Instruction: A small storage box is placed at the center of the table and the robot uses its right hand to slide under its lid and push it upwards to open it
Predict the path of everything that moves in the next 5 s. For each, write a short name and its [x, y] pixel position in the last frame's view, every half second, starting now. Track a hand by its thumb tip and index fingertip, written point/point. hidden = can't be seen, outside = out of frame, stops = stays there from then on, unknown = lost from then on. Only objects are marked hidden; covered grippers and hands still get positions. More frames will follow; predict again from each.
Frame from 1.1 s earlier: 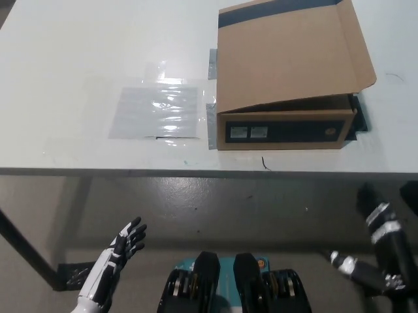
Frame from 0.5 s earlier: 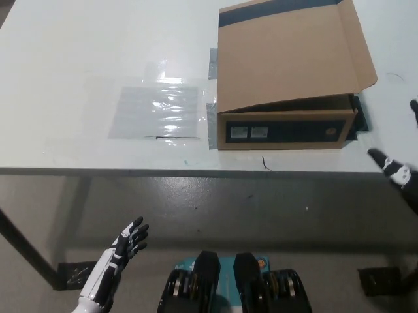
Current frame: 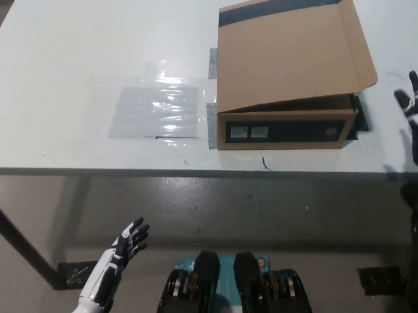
brown cardboard box lid: [292, 52] [292, 52] [292, 50] [290, 43] [284, 31] [244, 26] [174, 31] [153, 67] [145, 45] [145, 50] [146, 50]
left white and black robot hand: [142, 218]/[148, 226] [142, 219]/[148, 226] [142, 219]/[148, 226] [142, 218]/[148, 225] [142, 218]/[148, 225] [143, 217]/[149, 224] [143, 213]/[150, 221] [144, 209]/[150, 217] stops
right black robot hand: [397, 92]/[412, 72] [378, 73]/[389, 61] [359, 69]/[374, 57] [337, 61]/[353, 50] [306, 49]/[323, 37] [236, 16]/[256, 3] [144, 52]/[176, 4] [125, 113]/[152, 59] [126, 50]/[161, 0] [222, 62]/[274, 11] [325, 172]/[380, 77]

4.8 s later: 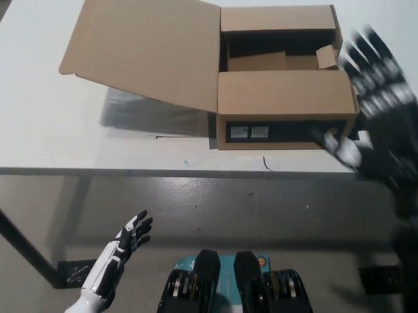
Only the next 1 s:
right black robot hand: [313, 132]/[368, 28] [344, 231]/[399, 150] [326, 252]/[372, 186]

